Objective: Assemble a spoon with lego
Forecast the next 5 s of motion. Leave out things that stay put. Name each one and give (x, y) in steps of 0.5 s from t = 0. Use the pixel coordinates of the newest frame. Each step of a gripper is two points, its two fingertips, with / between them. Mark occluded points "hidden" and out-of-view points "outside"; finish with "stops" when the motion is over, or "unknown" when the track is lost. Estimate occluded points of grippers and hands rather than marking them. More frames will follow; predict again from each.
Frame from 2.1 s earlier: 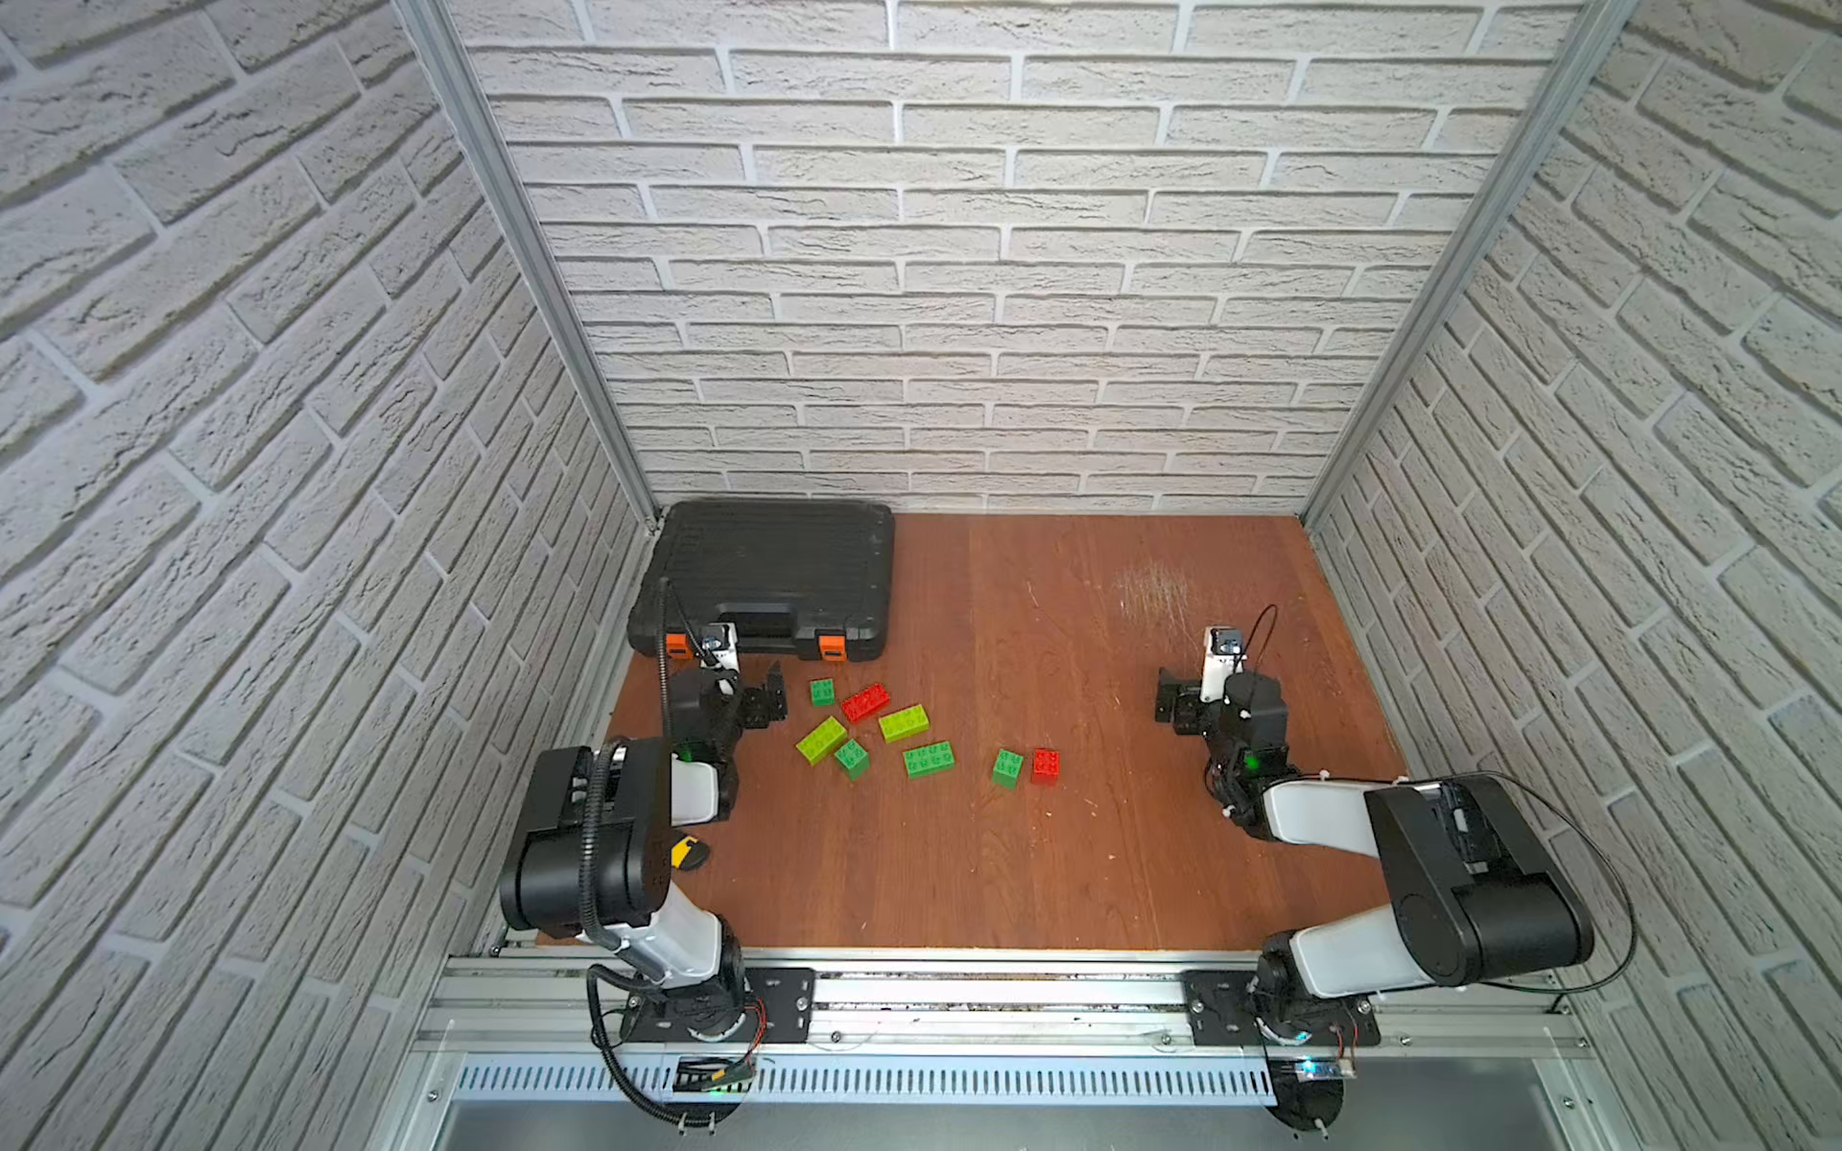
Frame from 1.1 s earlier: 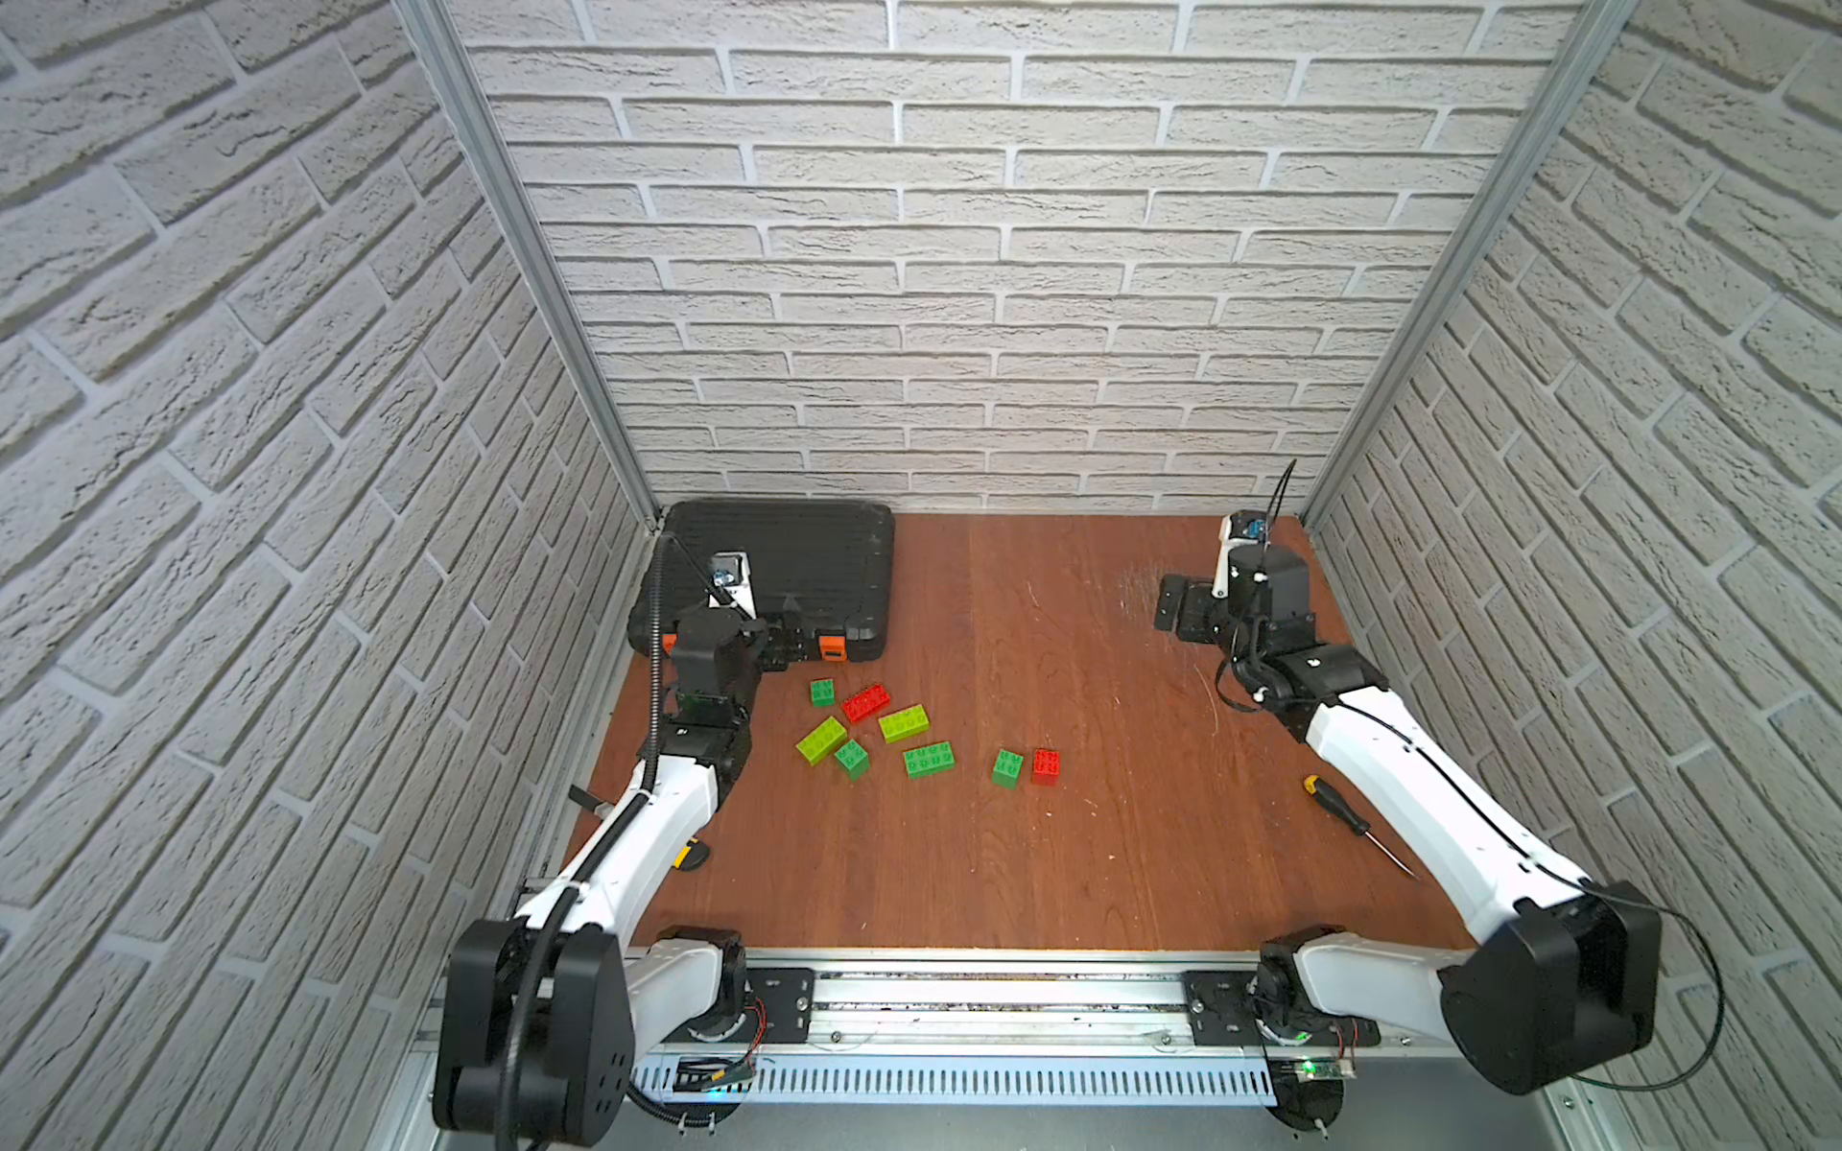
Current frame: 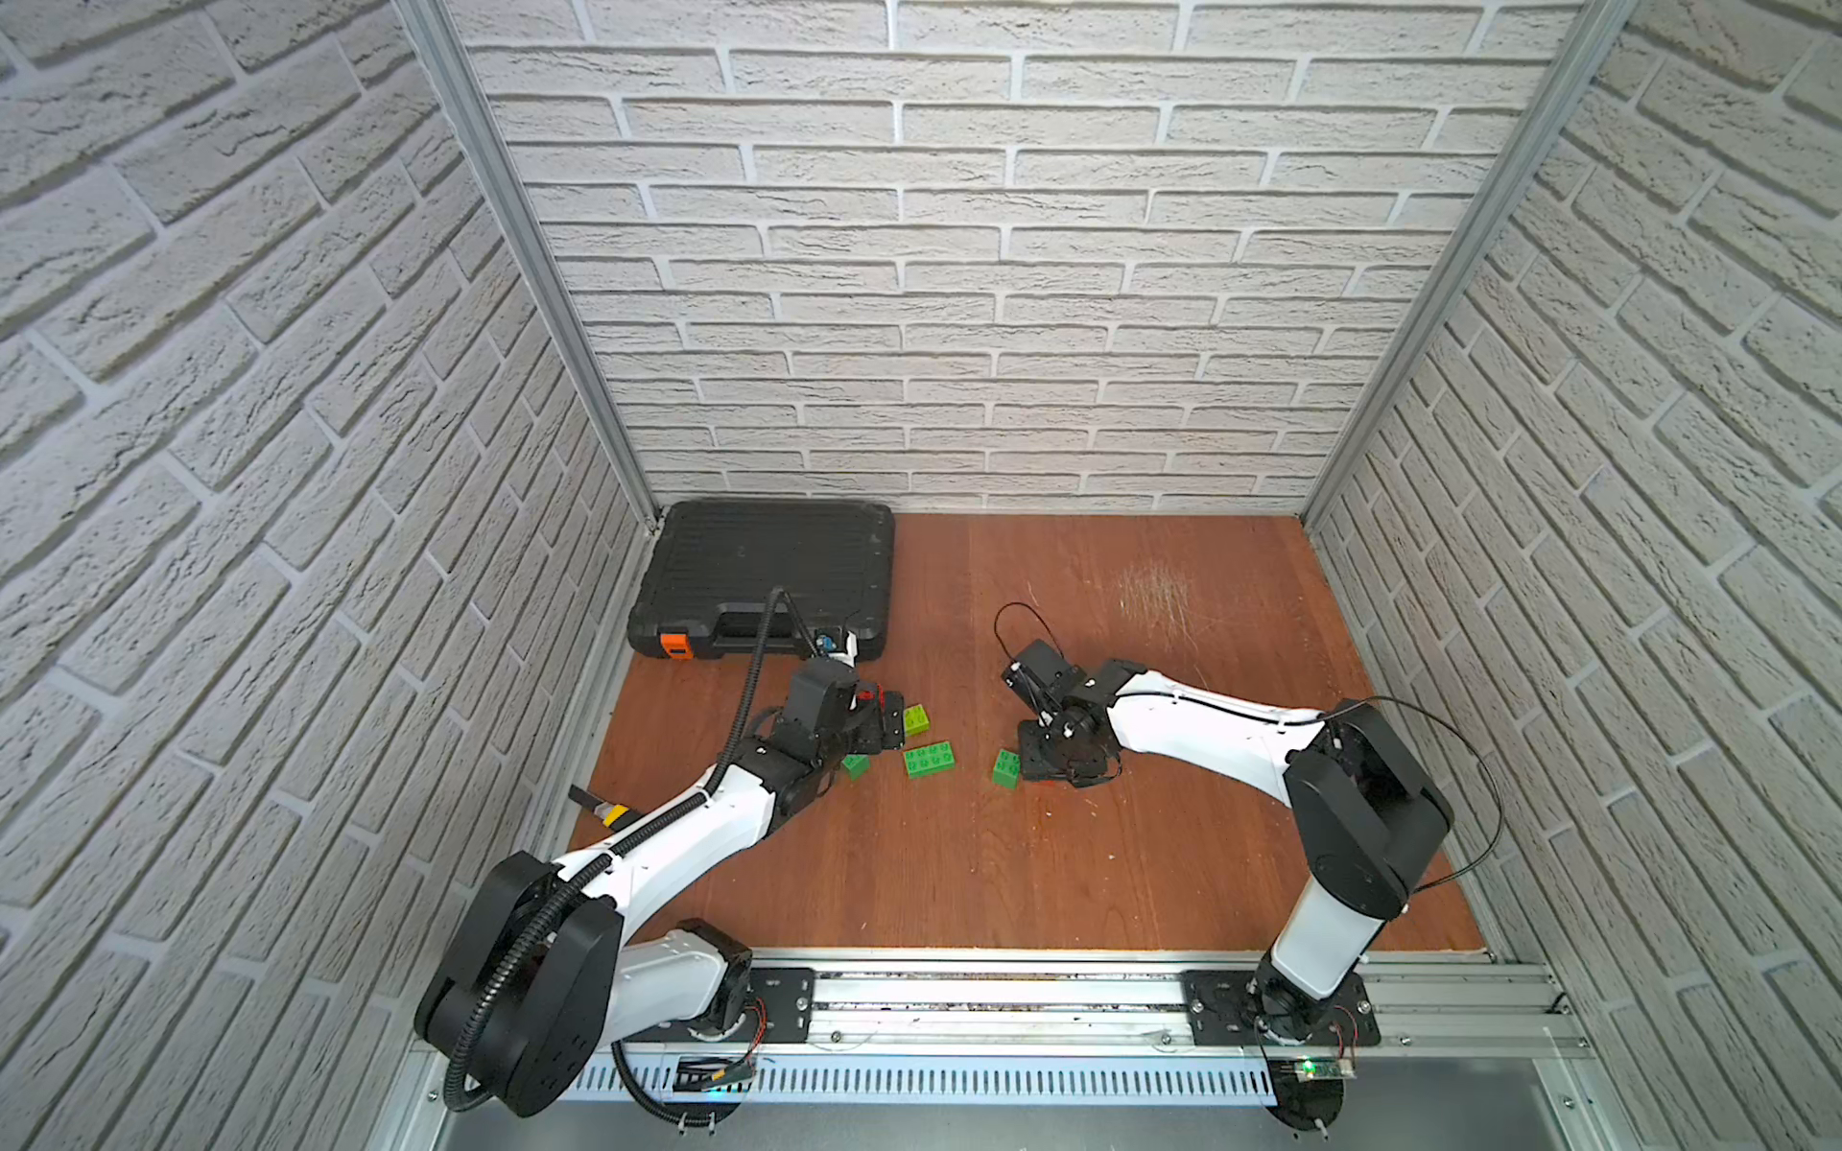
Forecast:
small green lego brick: (1007, 765) (1007, 765) (1007, 765) (1007, 765) (1007, 765) (1005, 754) (1003, 739) (1008, 709) stops
robot's right gripper: (1027, 767)/(1060, 768) (1023, 735)/(1046, 735) (992, 725)/(1014, 724) (987, 727)/(1018, 727) (995, 748)/(1039, 748) (1002, 765)/(1035, 763) (1004, 764)/(1027, 762) (995, 692)/(1018, 690) (997, 707)/(1019, 704) stops

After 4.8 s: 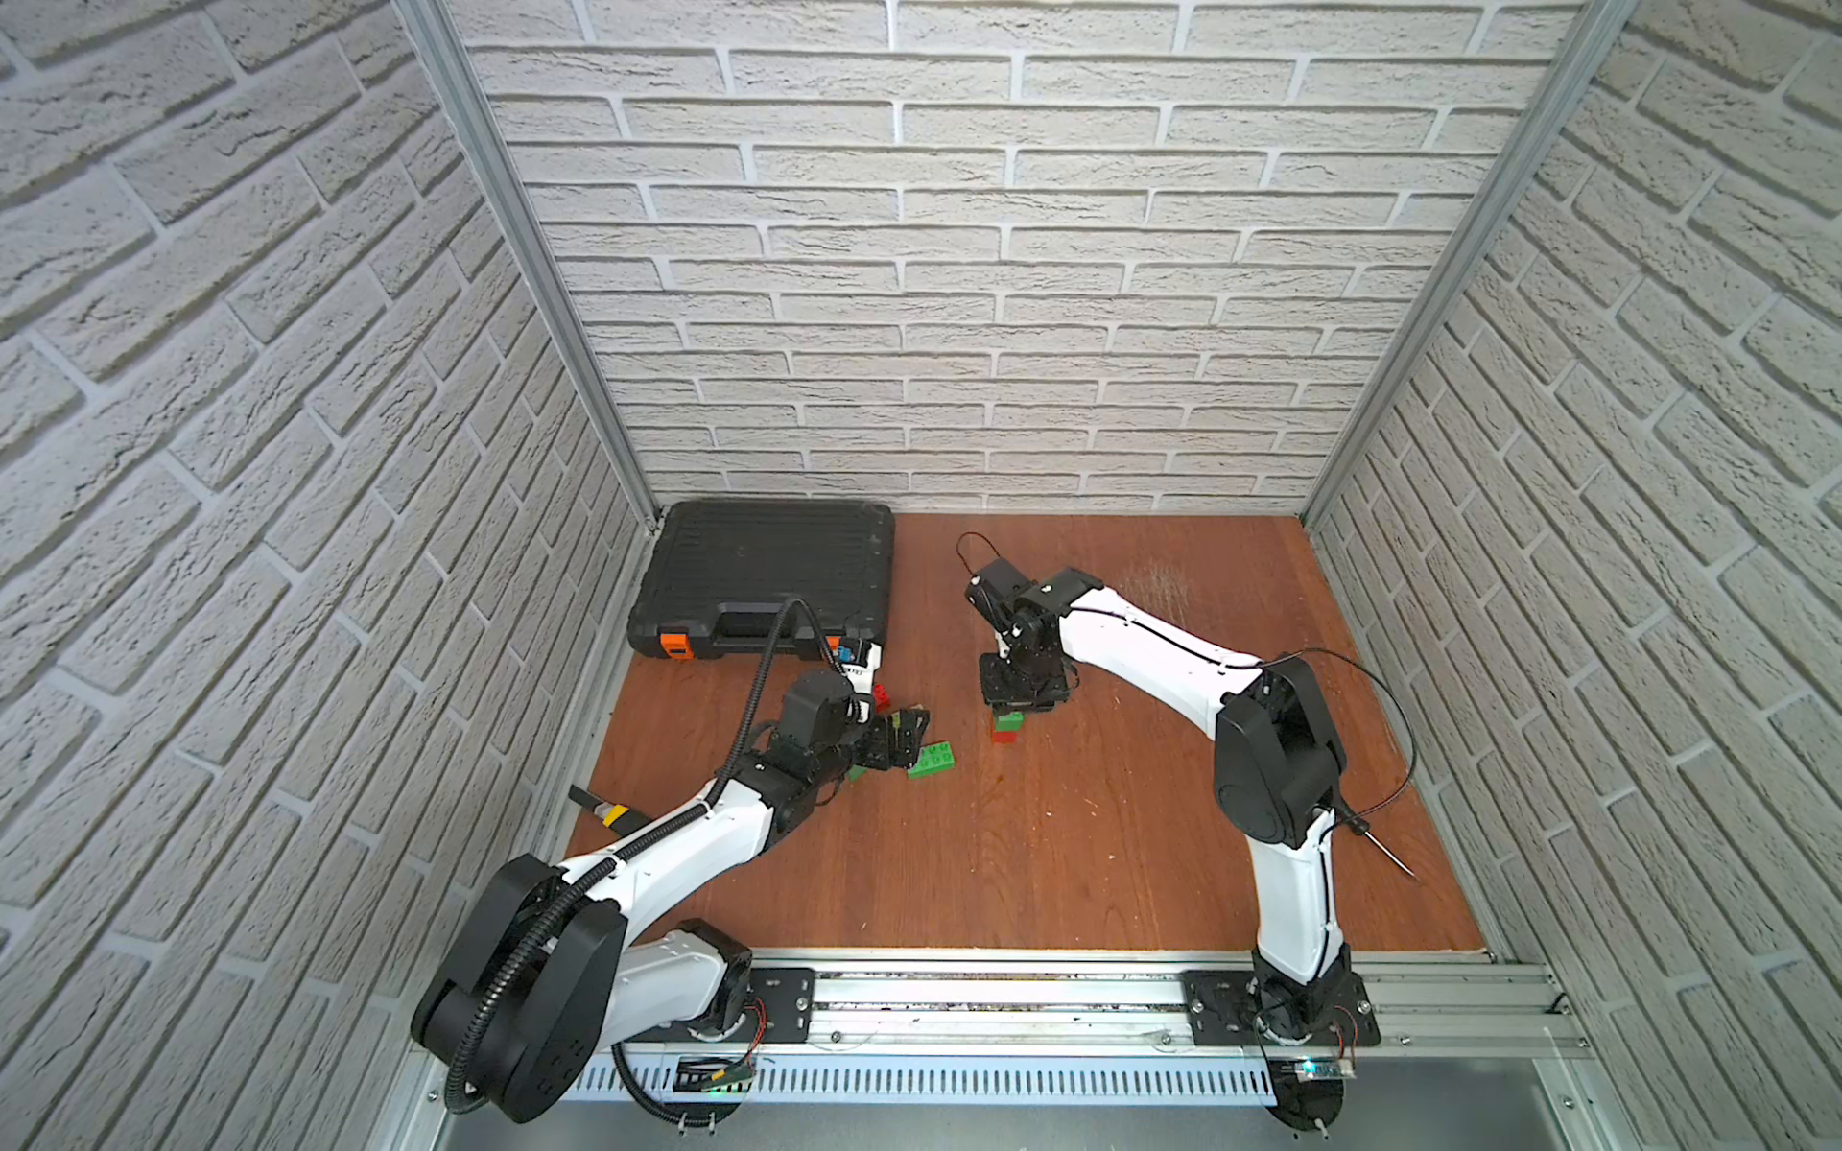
long green lego brick: (930, 760) (930, 760) (930, 760) (930, 760) (930, 760) (930, 760) (930, 760) (930, 760) hidden (1015, 691) (1007, 702)
robot's left gripper: (863, 706)/(924, 716) (850, 700)/(913, 713) (848, 702)/(912, 715) (839, 707)/(905, 720) (819, 703)/(885, 707) (773, 755)/(836, 739) (768, 773)/(832, 754) (771, 775)/(835, 757) (817, 753)/(881, 753) (849, 726)/(911, 731) (853, 728)/(915, 735)
robot's right gripper: (998, 711)/(1020, 711) (998, 709)/(1020, 709) (996, 708)/(1018, 708) (990, 718)/(1028, 717) (975, 704)/(1023, 699) (905, 764)/(964, 749) (899, 770)/(958, 754) (908, 765)/(949, 753) (932, 712)/(980, 705) (989, 692)/(1035, 695) (985, 699)/(1030, 701)

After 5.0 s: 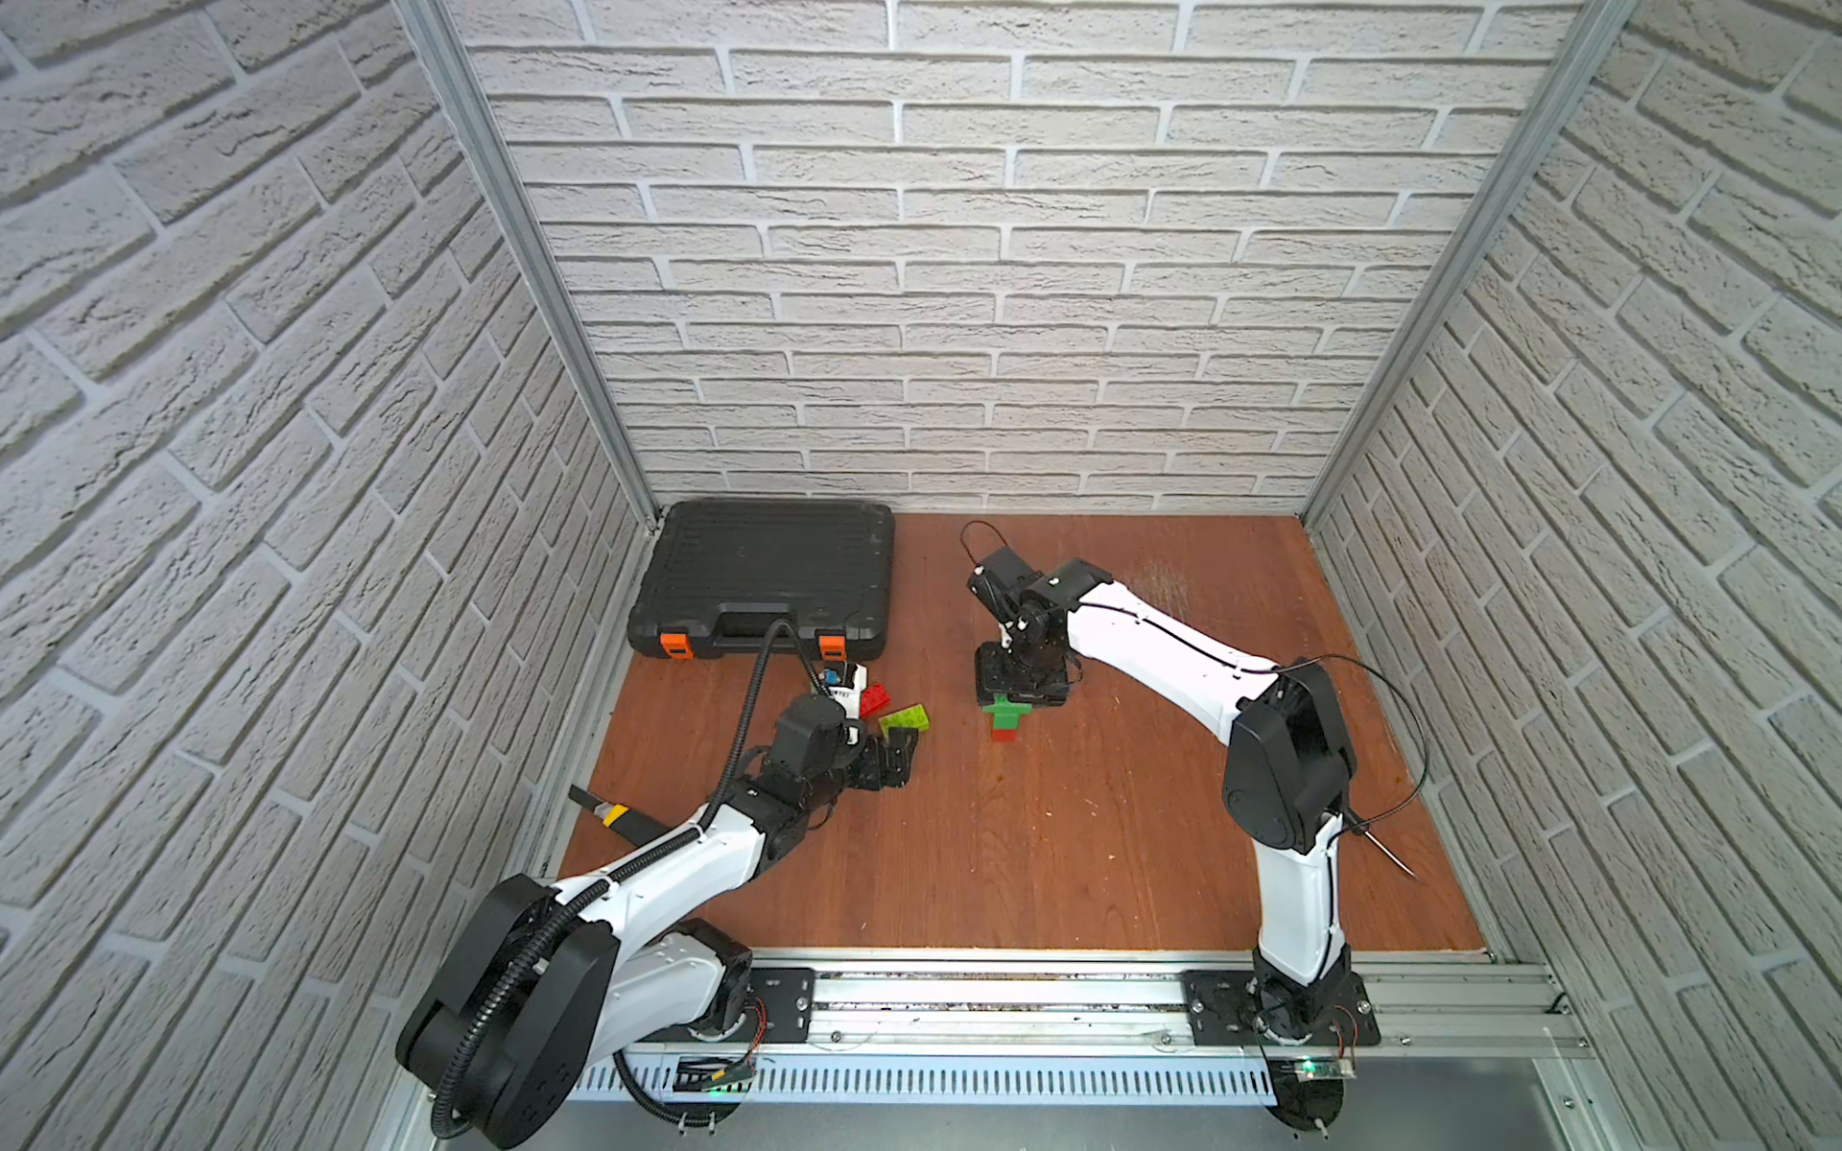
long lime lego brick: (904, 722) (904, 722) (904, 722) (904, 722) hidden hidden hidden hidden hidden hidden (976, 820)
robot's left gripper: (853, 729)/(915, 735) (854, 727)/(915, 734) (852, 727)/(914, 733) (845, 728)/(908, 734) (837, 693)/(900, 702) (868, 687)/(907, 713) (900, 699)/(925, 726) (906, 716)/(920, 733) (904, 731)/(915, 748) (968, 800)/(975, 824) (978, 802)/(988, 837)
robot's right gripper: (985, 699)/(1030, 701) (985, 700)/(1030, 702) (984, 703)/(1029, 703) (976, 714)/(1035, 711) (980, 670)/(1043, 662) (1042, 639)/(1099, 618) (1046, 627)/(1099, 601) (1050, 624)/(1102, 597) (1067, 628)/(1120, 597) (1082, 673)/(1127, 624) (1090, 672)/(1134, 621)

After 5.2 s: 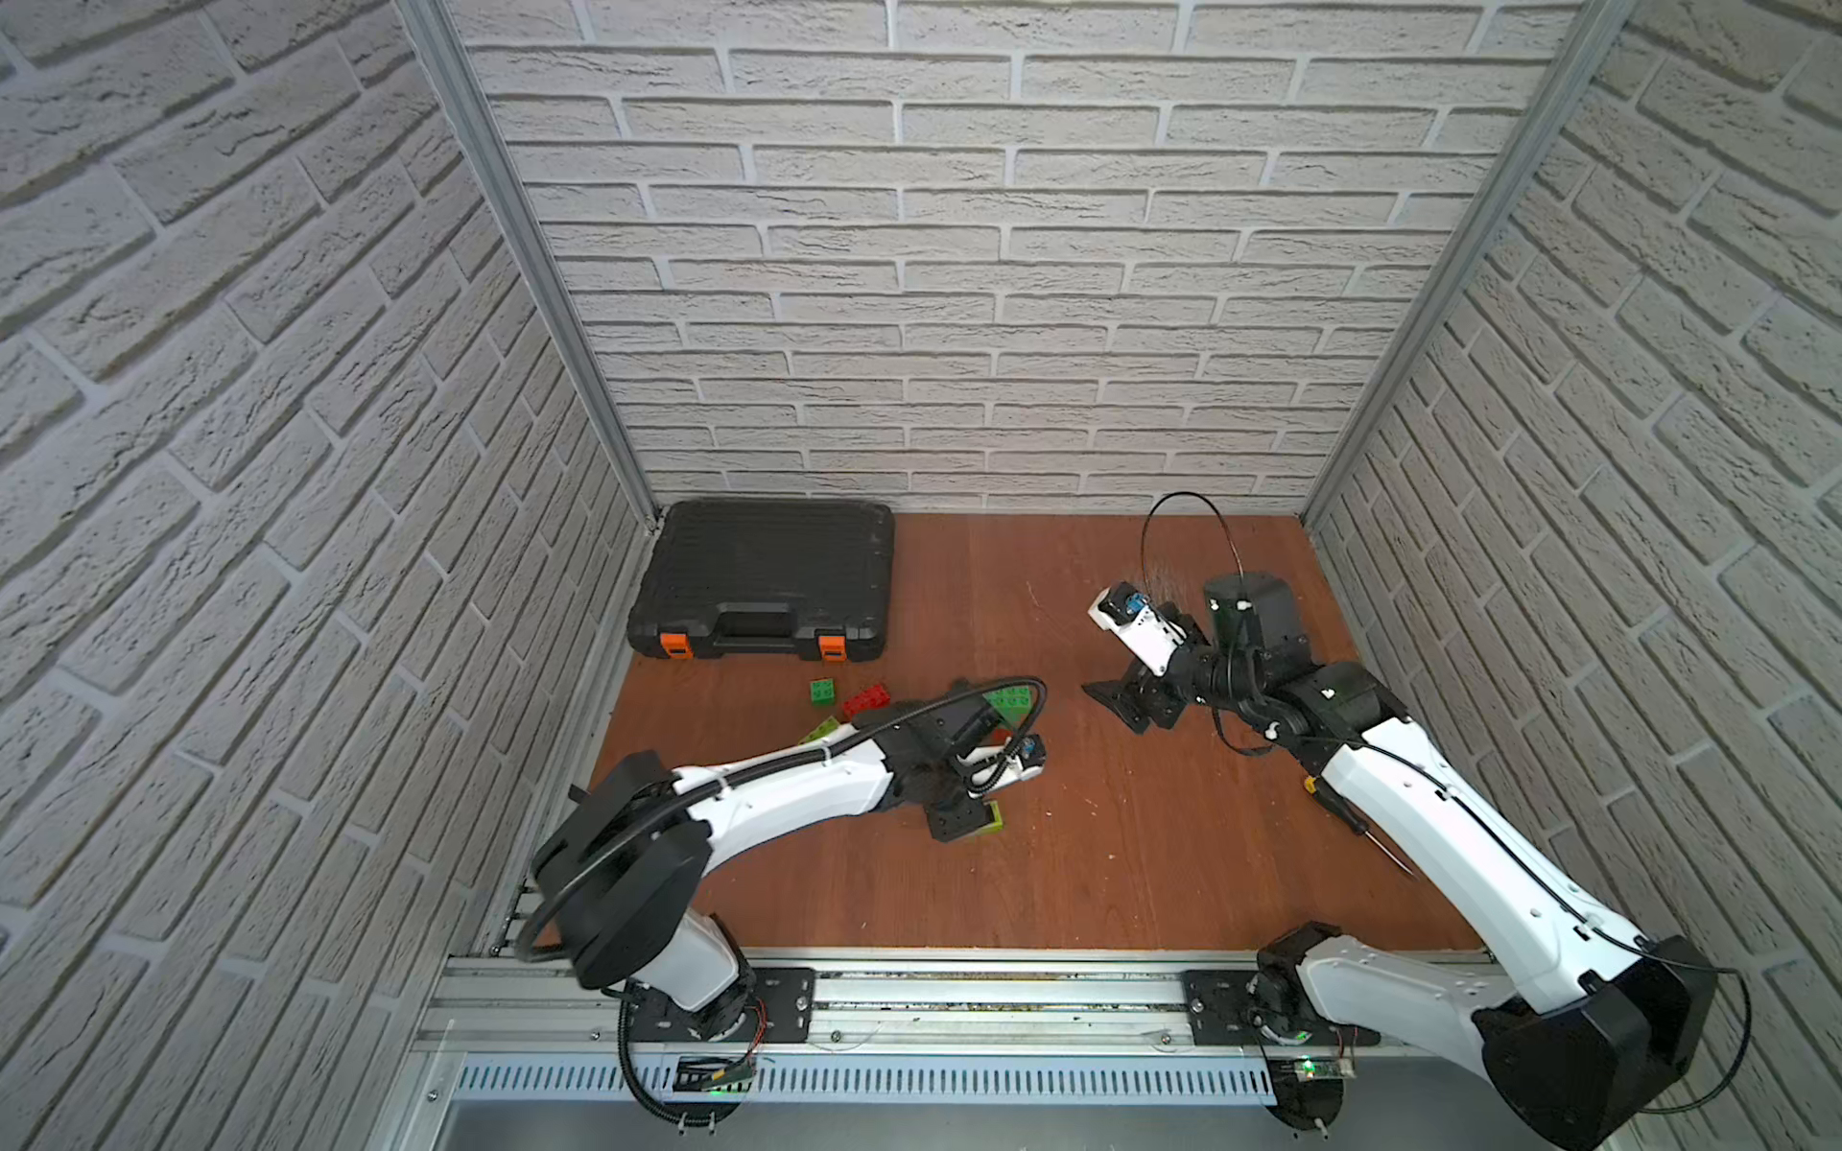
long lime lego brick: (976, 820) (976, 820) (976, 820) (976, 820) (985, 804) (1032, 726) (1087, 703) (1085, 705) (1061, 696) (1030, 685) (1026, 688)
robot's left gripper: (967, 781)/(981, 821) (847, 709)/(881, 728) (839, 714)/(875, 730) (839, 716)/(874, 732) (840, 719)/(874, 734) (891, 714)/(928, 738) (949, 683)/(984, 711) (943, 687)/(978, 715) (942, 713)/(974, 746) (972, 711)/(994, 755) (973, 716)/(994, 763)
robot's right gripper: (1086, 687)/(1123, 631) (993, 800)/(998, 738) (966, 842)/(962, 797) (960, 832)/(957, 802) (963, 834)/(960, 810) (1005, 756)/(1006, 730) (1090, 717)/(1096, 692) (1079, 716)/(1085, 692) (1051, 702)/(1056, 679) (1018, 694)/(1019, 672) (1012, 704)/(1012, 683)

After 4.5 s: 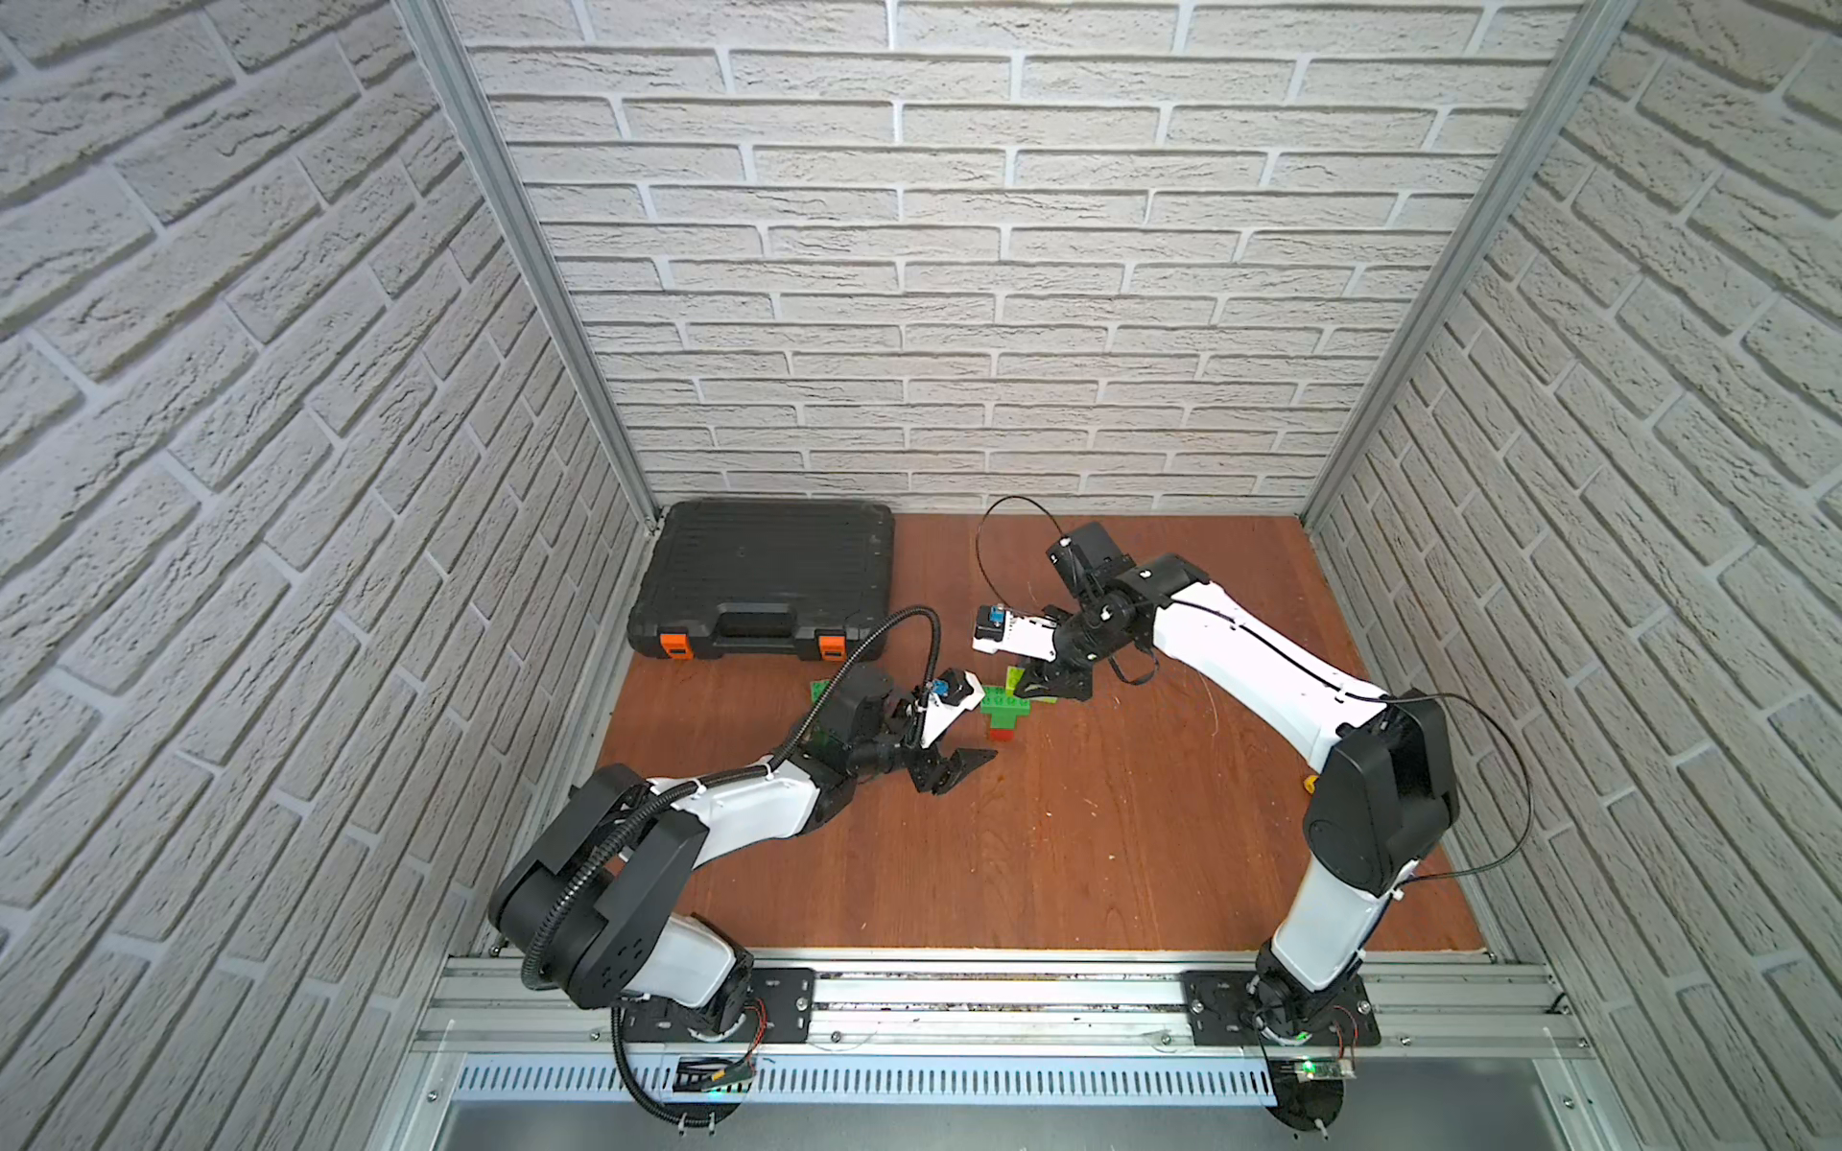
robot's left gripper: (972, 711)/(994, 755) (973, 716)/(994, 763) (970, 719)/(992, 765) (968, 719)/(990, 765) (964, 706)/(989, 749) (964, 696)/(989, 732) (968, 693)/(986, 718) stops

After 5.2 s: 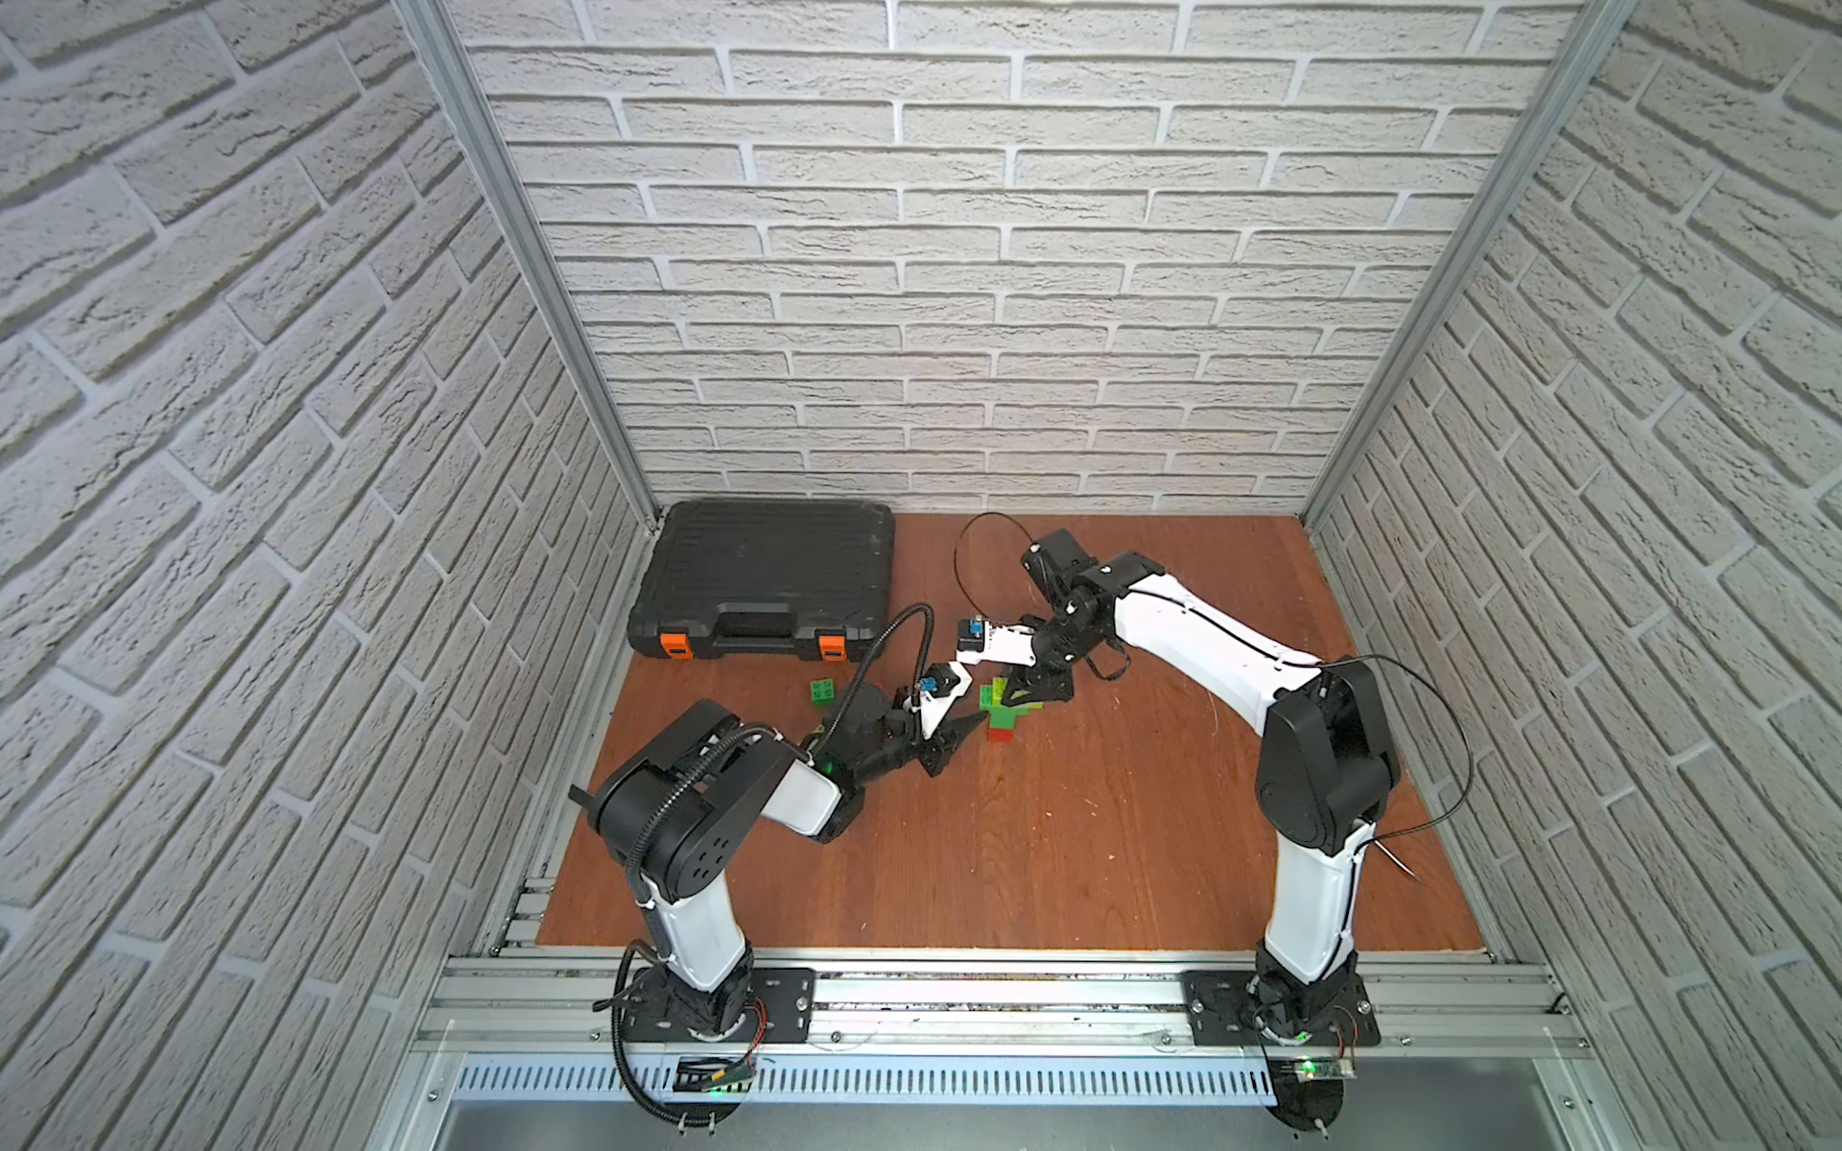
robot's left gripper: (972, 696)/(986, 716) (970, 697)/(986, 719) (963, 688)/(985, 719) (924, 678)/(953, 714) (858, 661)/(894, 687) (848, 684)/(883, 709) (864, 697)/(884, 716) (889, 701)/(902, 718) (946, 813)/(952, 837) (971, 825)/(975, 865) (883, 705)/(913, 738)
robot's right gripper: (1006, 705)/(1006, 684) (1004, 708)/(1005, 683) (1007, 725)/(1010, 687) (1009, 711)/(1014, 668) (1034, 687)/(1043, 642) (1045, 683)/(1056, 639) (1050, 683)/(1061, 640) (1076, 687)/(1090, 642) (1111, 686)/(1132, 643) (1107, 691)/(1126, 649) (1069, 756)/(1078, 705)

